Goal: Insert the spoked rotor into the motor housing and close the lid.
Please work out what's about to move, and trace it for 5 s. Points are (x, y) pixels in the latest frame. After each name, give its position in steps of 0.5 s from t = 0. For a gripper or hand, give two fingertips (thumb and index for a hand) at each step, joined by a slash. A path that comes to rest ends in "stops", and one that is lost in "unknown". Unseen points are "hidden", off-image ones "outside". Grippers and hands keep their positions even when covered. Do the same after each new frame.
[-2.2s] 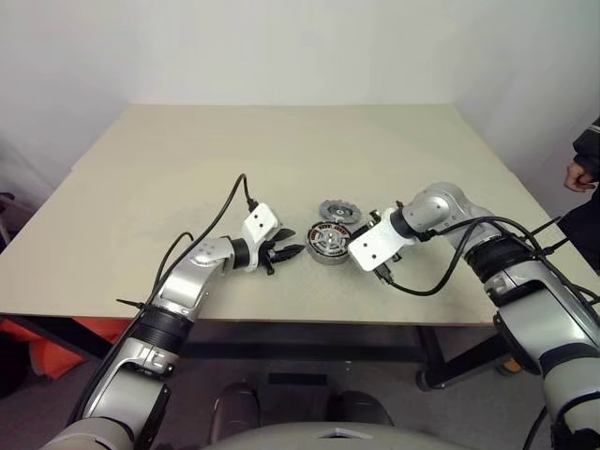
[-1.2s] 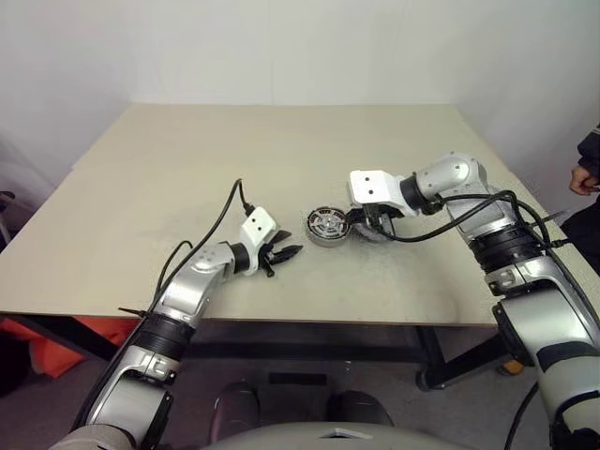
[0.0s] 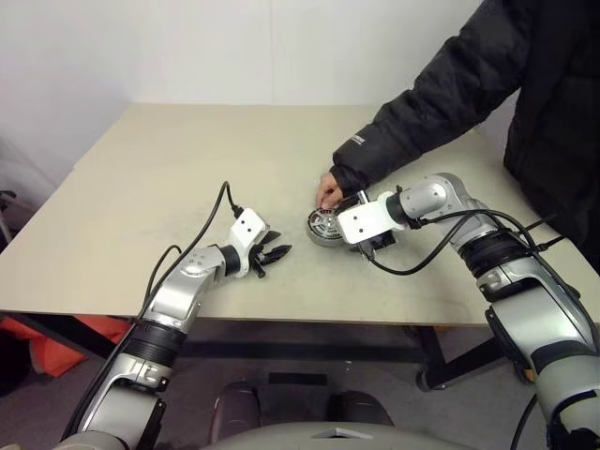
round metal motor housing: (328, 226) (295, 215) (277, 212) (277, 212) (277, 213) (278, 213) (283, 212) stops
spoked rotor: (328, 222) (295, 212) (277, 208) (277, 209) (277, 209) (278, 209) (283, 209) stops
grey hinged lid: (356, 204) (303, 189) (281, 186) (282, 186) (282, 186) (284, 186) (289, 186) stops
left gripper: (292, 247)/(281, 234) (291, 247)/(280, 234) (284, 236)/(272, 224) (272, 220)/(260, 210) (265, 213)/(255, 199) (261, 218)/(256, 193) (260, 223)/(263, 198) (265, 232)/(273, 206) (265, 237)/(274, 209) stops
right gripper: (347, 249)/(335, 212) (343, 252)/(332, 214) (331, 241)/(328, 202) (321, 225)/(326, 200) (320, 221)/(329, 210) (327, 228)/(338, 218) (334, 234)/(346, 225) (338, 235)/(352, 226) (341, 232)/(355, 224) (344, 229)/(358, 221) (343, 223)/(357, 216)
human hand on the right: (325, 207)/(318, 207) (282, 189)/(275, 192) (386, 191)/(378, 194) (532, 203)/(524, 208) (597, 201)/(590, 209) (595, 180)/(591, 187) (592, 174)/(590, 181) (594, 179)/(592, 186) stops

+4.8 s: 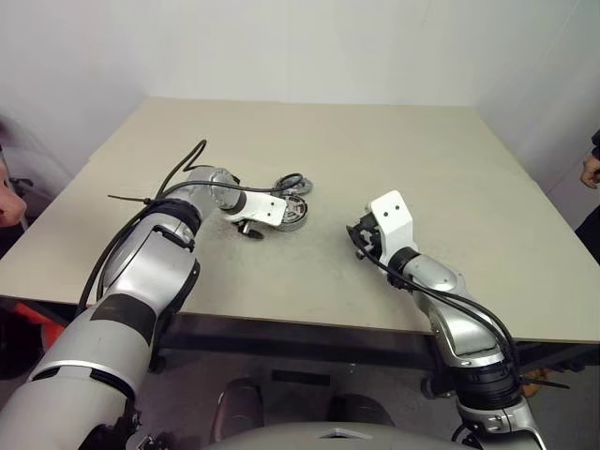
grey hinged lid: (293, 186) (291, 186) (291, 186) (291, 186) (291, 186) (291, 186) (291, 186) (291, 186) (279, 188) (277, 190) (307, 191)
left gripper: (264, 237)/(274, 209) (263, 236)/(271, 210) (260, 234)/(270, 211) (260, 227)/(269, 212) (263, 222)/(270, 212) (264, 224)/(271, 212) (266, 229)/(273, 212) (267, 233)/(275, 213) (265, 225)/(272, 213) (263, 217)/(269, 211) (274, 209)/(281, 205)
human hand on the left: (0, 215)/(7, 225) (0, 202)/(7, 214) (0, 196)/(10, 207) (0, 191)/(14, 202) (2, 194)/(23, 198) (13, 215)/(33, 215) (29, 221)/(46, 218) (44, 228)/(57, 222) (37, 226)/(50, 222) outside (0, 216)/(22, 206)

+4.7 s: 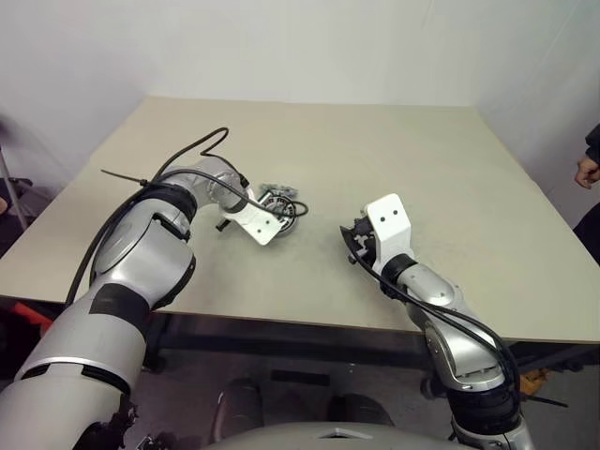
round metal motor housing: (277, 216) (299, 208) (309, 222) (315, 231) (321, 238) (324, 239) (323, 240) (320, 239) (318, 240) (315, 240) (308, 239)
spoked rotor: (277, 212) (299, 206) (309, 220) (315, 228) (321, 236) (324, 236) (323, 236) (320, 236) (318, 236) (315, 236) (308, 236)
grey hinged lid: (278, 191) (325, 190) (343, 208) (353, 219) (362, 228) (364, 231) (364, 232) (361, 232) (359, 231) (356, 230) (348, 228)
left gripper: (262, 214)/(268, 209) (283, 206)/(290, 202) (291, 218)/(298, 215) (296, 226)/(303, 223) (302, 231)/(309, 227) (307, 215)/(314, 203) (303, 189)/(301, 171) (301, 198)/(288, 187) (305, 223)/(291, 215) (292, 224)/(278, 215) (290, 223)/(276, 214)
right gripper: (339, 226)/(354, 218) (335, 227)/(350, 219) (339, 231)/(354, 224) (344, 234)/(359, 225) (347, 234)/(362, 226) (355, 227)/(362, 230) (379, 220)/(378, 237) (394, 224)/(398, 235) (384, 229)/(390, 241) (369, 225)/(377, 245) (355, 220)/(365, 246)
human hand on the right: (592, 181)/(589, 188) (596, 184)/(593, 191) (595, 183)/(592, 191) (595, 183)/(592, 191) (595, 184)/(592, 191) (596, 184)/(593, 192) (594, 184)/(591, 191) (588, 180)/(586, 187) (585, 177)/(584, 185) (581, 175)/(581, 182) (565, 168)/(566, 175)
human hand on the left: outside (0, 216)/(22, 206) (2, 240)/(36, 231) (4, 247)/(54, 238) (4, 248)/(62, 238) (0, 234)/(46, 222) outside outside outside outside outside

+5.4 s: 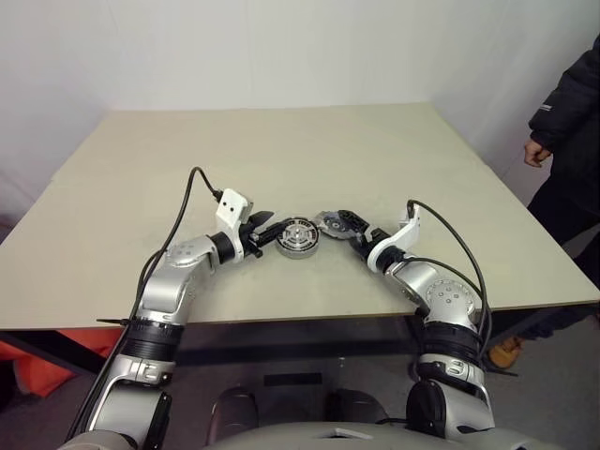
round metal motor housing: (297, 238) (300, 240) (301, 240) (303, 240) (303, 240) (303, 240) (303, 240) (307, 240) (311, 240) (311, 244) (310, 247)
spoked rotor: (297, 234) (300, 236) (301, 236) (303, 237) (303, 237) (303, 237) (303, 237) (307, 237) (311, 238) (311, 241) (310, 245)
grey hinged lid: (337, 225) (338, 220) (317, 209) (303, 221) (301, 222) (301, 225) (300, 225) (305, 226) (310, 229) (310, 233) (310, 238)
left gripper: (289, 222)/(275, 213) (287, 227)/(274, 216) (283, 227)/(269, 217) (270, 221)/(255, 211) (273, 222)/(258, 213) (267, 227)/(252, 217) stops
right gripper: (338, 211)/(350, 240) (328, 198)/(336, 226) (308, 179)/(316, 202) (294, 197)/(311, 215) (292, 209)/(317, 214) (280, 220)/(308, 208) (284, 222)/(307, 209) (290, 222)/(311, 209) (296, 225)/(315, 212) (296, 230)/(314, 215) (296, 236)/(312, 219)
human hand on the right: (538, 159)/(539, 167) (551, 161)/(553, 168) (554, 162)/(556, 169) stops

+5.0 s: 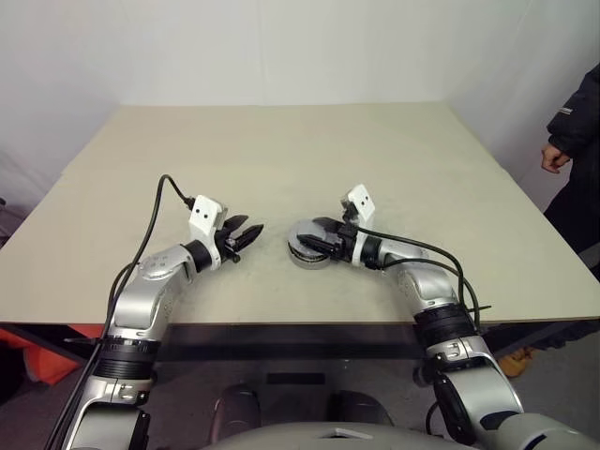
left gripper: (263, 225)/(248, 217) (263, 226)/(248, 217) (263, 226)/(248, 217) (262, 226)/(247, 217) (263, 227)/(248, 218) (297, 216)/(289, 215) (300, 234)/(293, 233) (300, 241)/(294, 240) (302, 240)/(295, 239) (301, 237)/(295, 237) (299, 236)/(293, 236)
right gripper: (296, 236)/(312, 219) (299, 247)/(314, 226) (299, 243)/(314, 223) (298, 244)/(313, 223) (299, 245)/(314, 225) (298, 245)/(313, 225) (298, 244)/(315, 223) (300, 236)/(322, 215) (314, 216)/(335, 205) (334, 237)/(344, 245) (318, 231)/(334, 251)

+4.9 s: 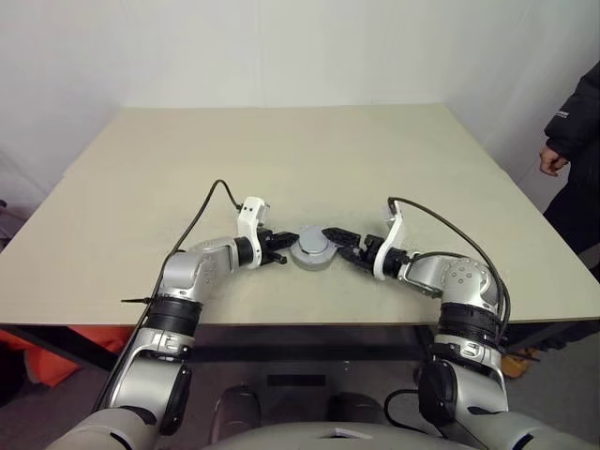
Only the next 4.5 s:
round metal motor housing: (313, 249) (310, 249) (308, 243) (307, 228) (294, 213) (281, 198) (279, 192) (278, 194) (261, 201) (190, 210)
grey hinged lid: (313, 244) (310, 242) (309, 236) (307, 223) (294, 209) (281, 194) (279, 188) (278, 190) (260, 197) (190, 206)
left gripper: (300, 236)/(293, 236) (297, 235)/(290, 236) (288, 229)/(281, 236) (271, 220)/(263, 241) (265, 201)/(263, 227) (259, 182)/(262, 213) (271, 176)/(271, 209) (272, 182)/(270, 208) (254, 188)/(252, 213) (181, 197)/(187, 221)
right gripper: (322, 231)/(337, 250) (306, 233)/(322, 252) (302, 228)/(317, 247) (304, 213)/(316, 235) (291, 198)/(304, 222) (277, 183)/(291, 208) (274, 176)/(289, 203) (278, 174)/(292, 200) (291, 159)/(304, 184) (302, 166)/(316, 190)

